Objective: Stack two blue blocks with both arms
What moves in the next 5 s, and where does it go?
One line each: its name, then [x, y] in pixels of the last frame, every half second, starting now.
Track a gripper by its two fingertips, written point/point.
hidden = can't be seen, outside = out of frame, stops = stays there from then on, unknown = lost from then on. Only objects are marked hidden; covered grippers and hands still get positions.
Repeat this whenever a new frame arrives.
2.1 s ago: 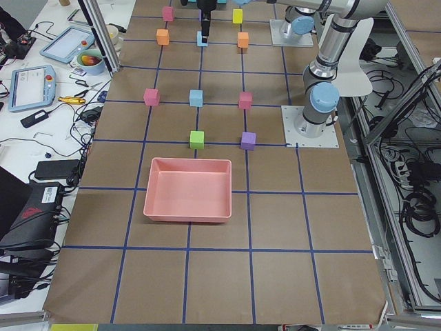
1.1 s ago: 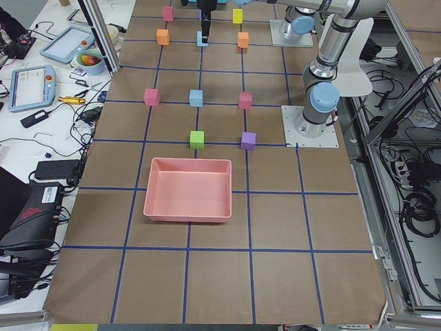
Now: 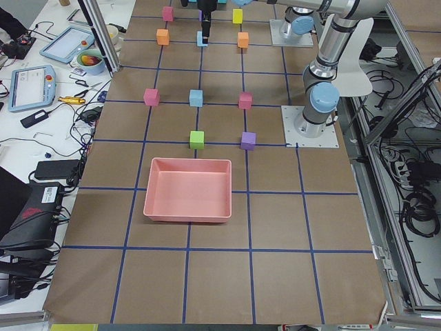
light blue block: [202, 39] [202, 39] [202, 39] [203, 39] [205, 40] [207, 41] [220, 53] [232, 64] [231, 65] stops
right gripper: outside outside outside [202, 38]/[203, 33] [204, 40]/[205, 35] [206, 43]/[207, 38] [220, 55]/[220, 50] [231, 67]/[231, 61] [230, 68]/[231, 62] [229, 70]/[230, 64] [226, 66]/[227, 60]

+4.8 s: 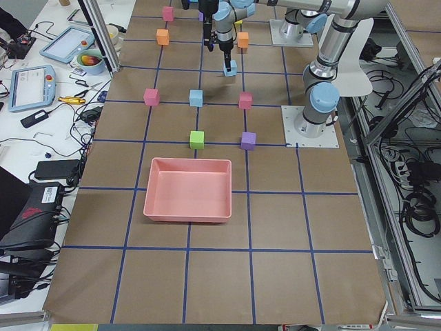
light blue block: [196, 98] [196, 98] [196, 98] [196, 98] [196, 98] [196, 97] [195, 96] [199, 82] [206, 68] [219, 62] [231, 57]
left gripper: [207, 46]/[207, 40] [206, 48]/[206, 42] [202, 57]/[203, 51] [193, 80]/[194, 73] [188, 96]/[189, 89] [189, 98]/[192, 91] [191, 99]/[194, 93] [196, 86]/[198, 80] [204, 73]/[207, 66] [218, 67]/[220, 60] [229, 61]/[232, 55]
right gripper: [229, 71]/[229, 65] [221, 57]/[222, 51] [216, 48]/[217, 41] outside outside outside outside outside outside outside outside

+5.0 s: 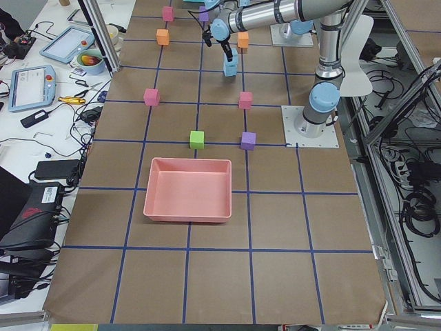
left gripper: [229, 61]/[232, 54] [229, 62]/[232, 55] [229, 63]/[232, 56] [230, 64]/[232, 57] [230, 65]/[232, 57] [227, 56]/[229, 49] [223, 45]/[224, 38] [217, 41]/[218, 35] [209, 46]/[209, 39] [206, 46]/[207, 40] [205, 47]/[205, 41]

